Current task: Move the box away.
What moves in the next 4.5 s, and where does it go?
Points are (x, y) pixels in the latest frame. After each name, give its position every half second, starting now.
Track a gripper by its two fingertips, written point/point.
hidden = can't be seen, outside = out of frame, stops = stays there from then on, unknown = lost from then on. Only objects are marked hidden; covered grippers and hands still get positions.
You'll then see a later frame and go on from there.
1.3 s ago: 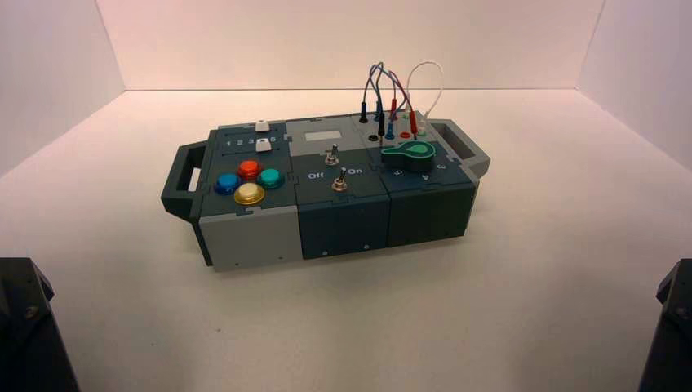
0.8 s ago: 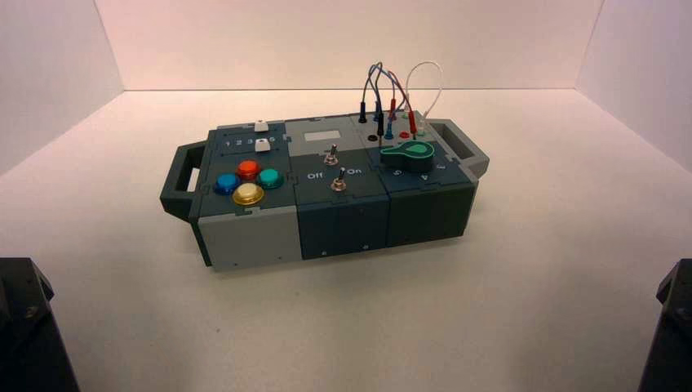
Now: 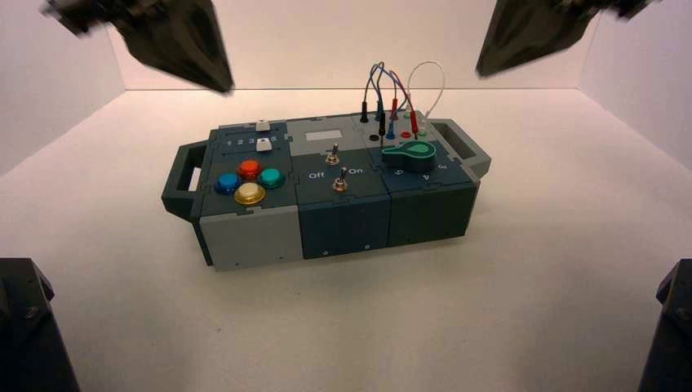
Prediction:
control box with buttons and switches: (328, 184) (328, 184) (328, 184) (326, 182) (325, 179) (320, 165) (315, 152) (311, 141) stops
robot's left gripper: (216, 86)/(216, 86) (226, 158)/(226, 158) (215, 228)/(216, 228) (244, 252)/(244, 252) (251, 261)/(251, 261) (227, 232)/(227, 232) (235, 214)/(236, 214) (237, 207)/(237, 207) (212, 186)/(212, 187) (162, 109)/(162, 109)
robot's right gripper: (494, 64)/(494, 64) (467, 143)/(467, 143) (460, 188)/(460, 189) (451, 210)/(451, 210) (442, 207)/(443, 207) (414, 200)/(414, 200) (393, 196)/(393, 196) (385, 180)/(385, 180) (395, 170)/(396, 170) (428, 103)/(428, 103)

